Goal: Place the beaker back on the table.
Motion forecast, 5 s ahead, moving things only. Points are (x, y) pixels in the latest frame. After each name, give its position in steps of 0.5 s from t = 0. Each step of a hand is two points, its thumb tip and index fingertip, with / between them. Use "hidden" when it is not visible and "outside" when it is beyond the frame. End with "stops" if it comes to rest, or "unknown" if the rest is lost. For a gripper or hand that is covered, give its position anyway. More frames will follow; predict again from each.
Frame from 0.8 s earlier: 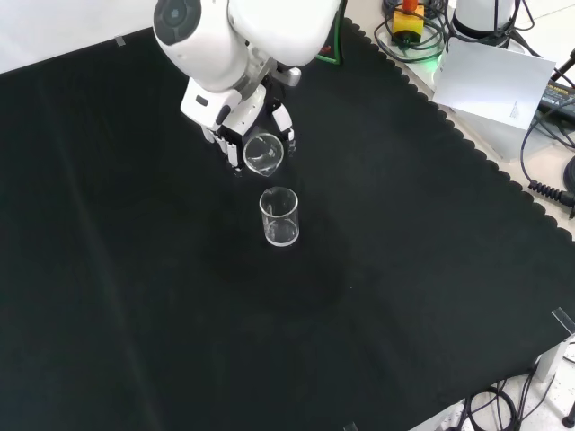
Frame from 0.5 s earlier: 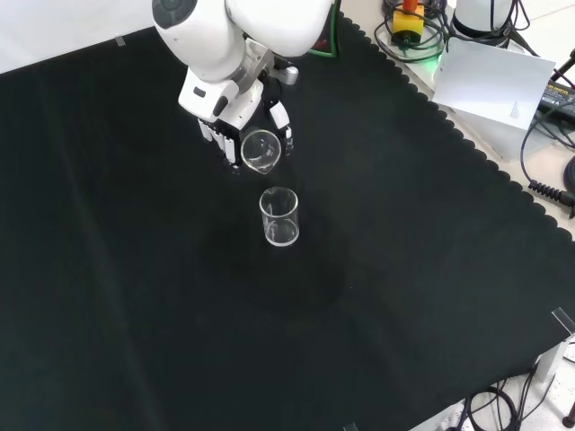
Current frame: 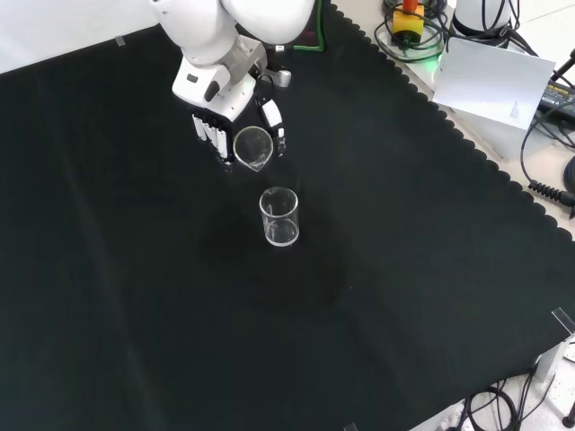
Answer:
clear glass beaker: (253, 148) (245, 148) (242, 155) (238, 163) (235, 171) (234, 174) (234, 176) (234, 177) (234, 175) (233, 174) (227, 175)
white and black robot hand: (280, 154)/(228, 170) (274, 156)/(223, 169) (270, 162)/(220, 174) (265, 169)/(217, 181) (262, 177)/(215, 189) (261, 181)/(214, 191) (261, 182)/(214, 193) (260, 183)/(214, 194) (261, 181)/(214, 191) (260, 179)/(213, 189) (251, 179)/(204, 188)

